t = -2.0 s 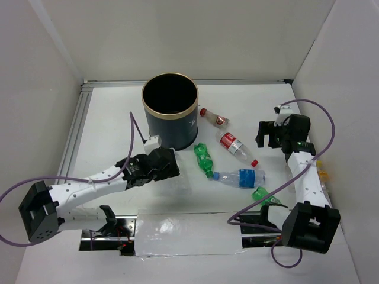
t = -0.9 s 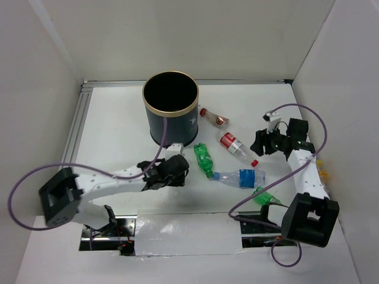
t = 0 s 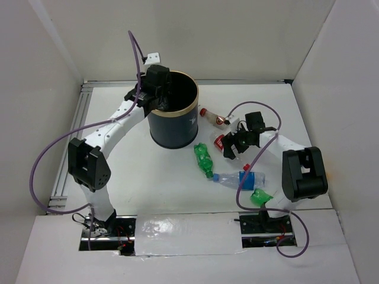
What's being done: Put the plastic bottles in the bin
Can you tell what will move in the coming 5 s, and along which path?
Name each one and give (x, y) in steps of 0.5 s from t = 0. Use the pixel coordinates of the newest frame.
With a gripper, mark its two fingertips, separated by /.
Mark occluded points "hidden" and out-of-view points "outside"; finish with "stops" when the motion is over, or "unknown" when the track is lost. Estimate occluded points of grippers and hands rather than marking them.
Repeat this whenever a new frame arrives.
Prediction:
clear bottle with white cap: (165, 101) hidden (172, 106) (172, 106) hidden hidden hidden hidden (173, 107) stops
clear bottle with red label: (229, 149) (229, 134) (214, 74) (159, 78) (171, 103) hidden hidden hidden (163, 111) (164, 111) (167, 111)
green plastic bottle: (204, 159) (204, 159) (205, 160) (205, 159) (200, 148) (180, 94) (171, 92) hidden (183, 109) stops
small bottle with red cap: (215, 118) (215, 118) (215, 118) (215, 118) (215, 118) (215, 118) (216, 118) (217, 99) (204, 60) (159, 97) (159, 105)
robot's left gripper: (151, 89)/(167, 86) (183, 126)/(203, 132) (191, 160)/(210, 165) (192, 158)/(209, 161) (196, 158)/(208, 161) (169, 97)/(184, 96) (156, 92)/(177, 89) (188, 144)/(205, 156) (202, 174)/(212, 191) (217, 166)/(223, 185) (232, 180)/(232, 187)
robot's right gripper: (224, 155)/(235, 145) (230, 149)/(235, 145) (205, 74)/(209, 65) (151, 88)/(155, 75) (215, 64)/(225, 57) (226, 102)/(237, 96) (212, 120)/(223, 112) (227, 111)/(228, 110) (193, 51)/(195, 47) (173, 83)/(180, 69) (258, 111)/(271, 103)

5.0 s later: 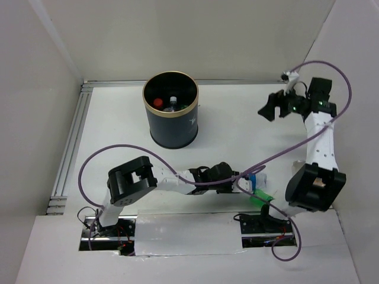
clear bottle with blue label: (242, 181) (242, 146) (174, 56) hidden (172, 104) stops
clear jar with silver lid: (301, 177) (301, 177) (301, 177) hidden (291, 130) (206, 77) (175, 86) (165, 94) stops
robot's left gripper: (232, 180)/(232, 187) (226, 148)/(228, 153) (165, 69)/(175, 71) (177, 90)/(197, 100) (203, 177)/(206, 182) (201, 183)/(210, 197) (218, 177)/(228, 194) (240, 189)/(243, 207) (248, 196)/(250, 215) (247, 194)/(250, 212) (244, 193)/(248, 211)
robot's right gripper: (258, 111)/(271, 103) (280, 141)/(300, 139) (285, 158)/(306, 158) (285, 177)/(305, 176) (280, 144)/(293, 140) (198, 81)/(202, 67) (181, 79)/(191, 65) (276, 118)/(283, 117) (287, 159)/(290, 159) (287, 195)/(291, 194) (287, 200)/(290, 198)

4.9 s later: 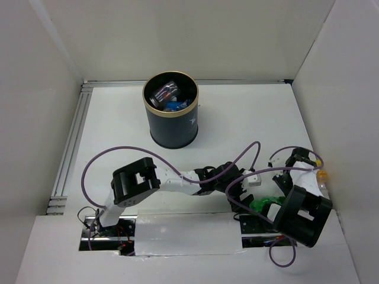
robot's left gripper: (245, 192)/(250, 211) (237, 196)/(241, 214) (235, 193)/(239, 211) (247, 187)/(251, 206) (247, 185)/(254, 202) (241, 184)/(247, 203) (257, 189)/(259, 208) (251, 193)/(254, 212) (234, 191)/(238, 211) (227, 187)/(233, 207) (221, 186)/(228, 206)
robot's right gripper: (288, 200)/(291, 198) (284, 188)/(286, 186) (285, 190)/(287, 188) (281, 196)/(283, 193) (278, 192)/(280, 189) (286, 180)/(291, 176) (288, 189)/(296, 182) (286, 194)/(295, 186) (291, 197)/(293, 183) (286, 206)/(284, 192) (283, 211)/(281, 199)

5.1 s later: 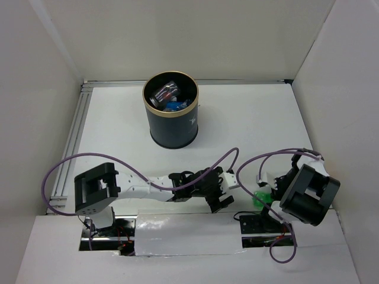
green plastic bottle: (269, 199) (275, 152) (241, 91) (173, 80) (168, 100) (168, 101) stops
small bottle with orange label and yellow cap: hidden (321, 177) hidden (321, 177) (321, 177) (321, 177) hidden hidden (230, 101) (192, 89) (178, 93)
robot's left gripper: (220, 186)/(227, 206) (211, 180)/(221, 199) (200, 175)/(213, 192) (179, 174)/(195, 187) (176, 172)/(193, 185) (188, 164)/(205, 174) (189, 163)/(205, 174) (184, 166)/(200, 176) (177, 164)/(194, 173) (165, 167)/(183, 172) (159, 169)/(178, 174)
robot's right gripper: (283, 209)/(281, 200) (285, 163)/(287, 155) (248, 101)/(252, 92) (174, 88)/(176, 79) (201, 76)/(214, 63) (291, 157)/(312, 157) (308, 179)/(331, 180) (313, 183)/(324, 183) (281, 127)/(289, 119) (178, 96)/(180, 84) (190, 88)/(201, 73)

